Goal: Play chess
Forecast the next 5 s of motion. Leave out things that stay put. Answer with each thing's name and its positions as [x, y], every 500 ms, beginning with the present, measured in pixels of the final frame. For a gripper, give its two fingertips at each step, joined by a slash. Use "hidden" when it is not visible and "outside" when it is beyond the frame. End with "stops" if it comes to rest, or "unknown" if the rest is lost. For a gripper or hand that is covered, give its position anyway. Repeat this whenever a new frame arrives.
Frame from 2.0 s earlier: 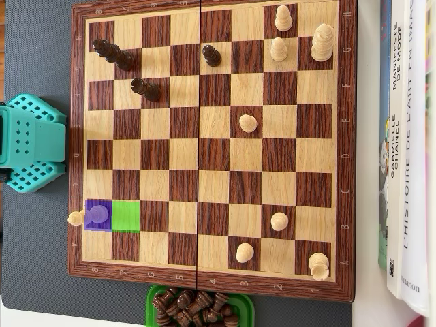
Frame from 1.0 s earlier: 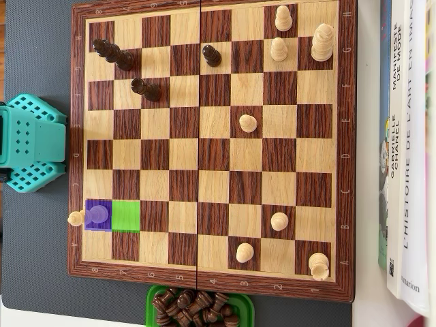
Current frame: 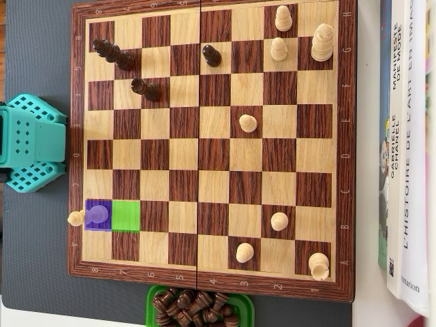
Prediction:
gripper: outside outside outside outside [7, 152]/outside [155, 212]/[147, 240] [83, 220]/[76, 240] [77, 218]/[70, 236] [75, 203]/[68, 219] [79, 211]/[72, 226] [83, 205]/[76, 221]

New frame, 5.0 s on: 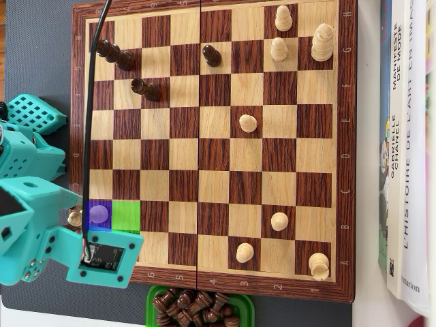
white chess queen: [89, 216] [89, 216] [89, 216] [89, 216] [89, 215] [89, 215] [93, 211] [100, 212] [107, 213] [114, 215] [115, 215]
gripper: [83, 205]/[76, 221] [91, 212]/[84, 227] [85, 207]/[79, 222] [85, 207]/[79, 221] [85, 207]/[82, 214] [85, 207]/[83, 212] [92, 203]/[89, 209] [107, 208]/[104, 214] [111, 207]/[108, 213] stops

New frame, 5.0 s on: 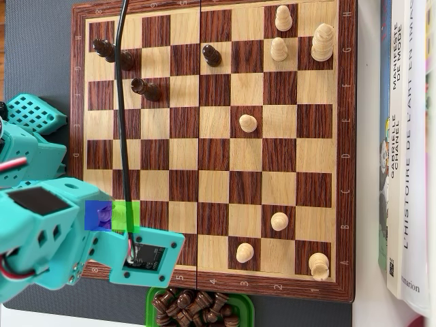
gripper: [111, 206]/[108, 212] [112, 207]/[109, 212] [112, 206]/[109, 214] [113, 209]/[106, 225] [117, 218]/[109, 234] [113, 216]/[105, 234] [156, 185]/[151, 207] [174, 145]/[171, 176] [129, 84]/[130, 124] outside outside

